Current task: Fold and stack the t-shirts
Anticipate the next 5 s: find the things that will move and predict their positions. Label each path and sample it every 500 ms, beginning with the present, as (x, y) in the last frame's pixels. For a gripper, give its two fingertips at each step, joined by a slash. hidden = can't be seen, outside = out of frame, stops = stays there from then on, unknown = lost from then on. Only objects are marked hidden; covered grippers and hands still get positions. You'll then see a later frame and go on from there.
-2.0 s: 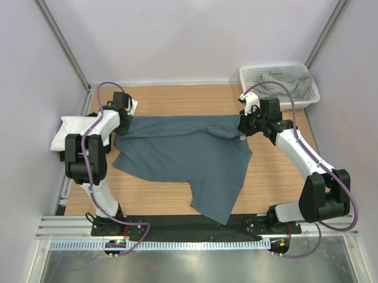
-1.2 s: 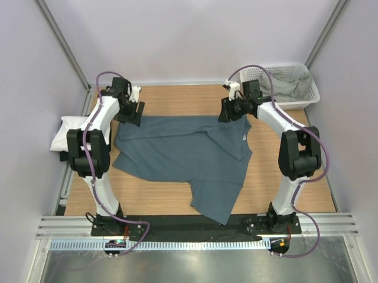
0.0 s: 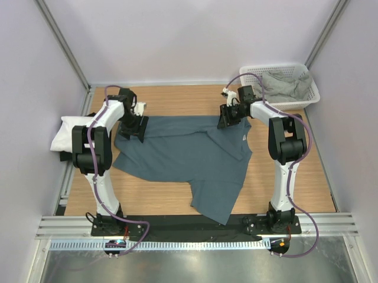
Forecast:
robot's right gripper: (218, 128)/(222, 127) (220, 129)/(220, 129) (212, 136)/(212, 136) (210, 132)/(216, 130) (210, 127)/(216, 125) (216, 126)/(222, 124) (217, 127)/(222, 125) (218, 129)/(220, 128) (215, 130)/(217, 129) stops

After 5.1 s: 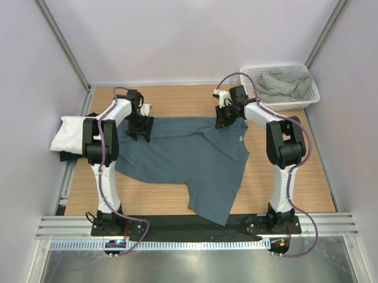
blue-grey t-shirt: (187, 160) (187, 160) (187, 160) (187, 160) (187, 160) (187, 160) (187, 160) (187, 151) (186, 141) stops
robot's left gripper: (138, 140)/(149, 141) (139, 140)/(150, 141) (139, 140)/(151, 142) (139, 140)/(151, 142) (139, 140)/(151, 142) (140, 138)/(151, 139) (140, 135)/(151, 137) (140, 130)/(151, 132) (141, 121)/(153, 124) (143, 107)/(160, 113) (111, 77)/(133, 85)
robot's right gripper: (216, 127)/(216, 127) (214, 130)/(219, 127) (214, 129)/(217, 128) (215, 129)/(215, 129) (204, 140)/(204, 140) (207, 140)/(211, 137) (223, 129)/(229, 128) (224, 120)/(231, 119) (223, 106)/(230, 104) (225, 98)/(233, 95) (229, 100)/(238, 92)

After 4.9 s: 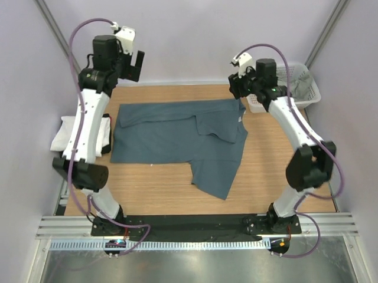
robot's left gripper: (114, 64)/(138, 71) (116, 144)/(133, 149) (115, 152)/(133, 155) (114, 158)/(131, 158) (110, 159)/(126, 158) (111, 160)/(127, 159) (108, 163)/(124, 161) (108, 167)/(122, 164) (108, 163)/(121, 161) (112, 163)/(117, 162) (116, 160)/(116, 160)
robot's right gripper: (229, 91)/(238, 84) (225, 163)/(230, 153) (229, 186)/(228, 175) (226, 196)/(223, 187) (227, 201)/(223, 193) (226, 202)/(222, 195) (221, 198)/(221, 198) (224, 196)/(224, 196) (225, 195)/(225, 195) (225, 195)/(225, 195) (230, 192)/(230, 192)

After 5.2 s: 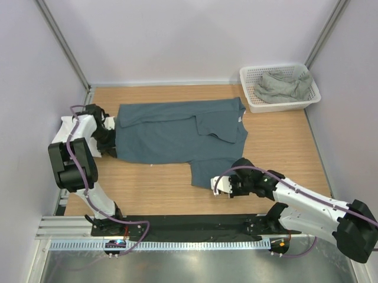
blue-grey t-shirt: (185, 139) (182, 129) (182, 119) stops
robot's left gripper: (116, 156)/(116, 156) (114, 145)/(114, 145) (120, 125)/(121, 125) (123, 115)/(124, 115) (119, 115)/(120, 115) (113, 114)/(123, 113) (121, 105)/(135, 105) (134, 128)/(145, 127) (134, 128)/(145, 127) (135, 129)/(145, 128) (136, 131)/(146, 130)
robot's right gripper: (232, 188)/(232, 188) (226, 124)/(226, 124) (222, 83)/(222, 83) (216, 81)/(216, 81) (220, 78)/(220, 78) (219, 79)/(222, 75) (212, 75)/(219, 69) (205, 107)/(212, 104) (206, 114)/(212, 111) (207, 112)/(207, 112) (198, 84)/(203, 82)

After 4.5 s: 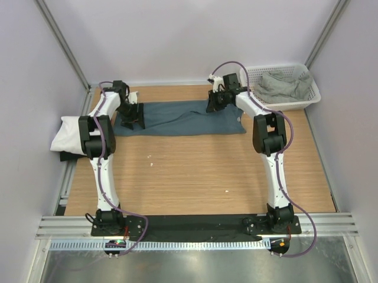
blue-grey t-shirt: (182, 117) (183, 117) (184, 117) (184, 117) (184, 117) (184, 117) (184, 117) (184, 117) (184, 118) (183, 121) (180, 127)
robot's left gripper: (135, 129)/(145, 128) (136, 132)/(147, 130) (135, 132)/(146, 131) (143, 133)/(154, 133) (142, 133)/(153, 134) (140, 137)/(151, 138) (135, 120)/(148, 122) (132, 127)/(143, 129) (132, 134)/(142, 137) (133, 145)/(144, 149) (141, 155)/(150, 161)
robot's right gripper: (206, 111)/(207, 111) (197, 84)/(203, 82) (202, 98)/(207, 96) (202, 105)/(207, 104) (201, 105)/(206, 104) (185, 91)/(191, 89) (203, 84)/(211, 82) (213, 109)/(221, 107) (213, 114)/(221, 112) (208, 106)/(216, 104) (204, 103)/(213, 99)

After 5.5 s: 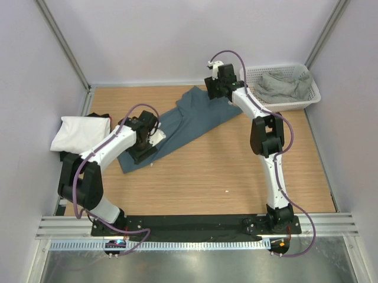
blue-grey t-shirt: (180, 127) (180, 127) (180, 127) (180, 128) (181, 130) (183, 133) (190, 135) (194, 136) stops
robot's left gripper: (128, 152)/(136, 163) (125, 162)/(131, 173) (129, 170)/(129, 172) (135, 174)/(135, 174) (148, 178)/(148, 178) (171, 186)/(171, 186) (203, 183)/(203, 183) (212, 184)/(212, 185) (213, 170)/(214, 183) (168, 140)/(181, 149) (163, 174)/(176, 169)
robot's right gripper: (208, 96)/(218, 92) (209, 101)/(220, 97) (213, 107)/(223, 103) (219, 110)/(230, 106) (214, 113)/(224, 109) (204, 105)/(214, 100) (202, 99)/(212, 96) (206, 95)/(216, 93) (210, 83)/(221, 81) (221, 115)/(230, 121) (216, 161)/(222, 171)

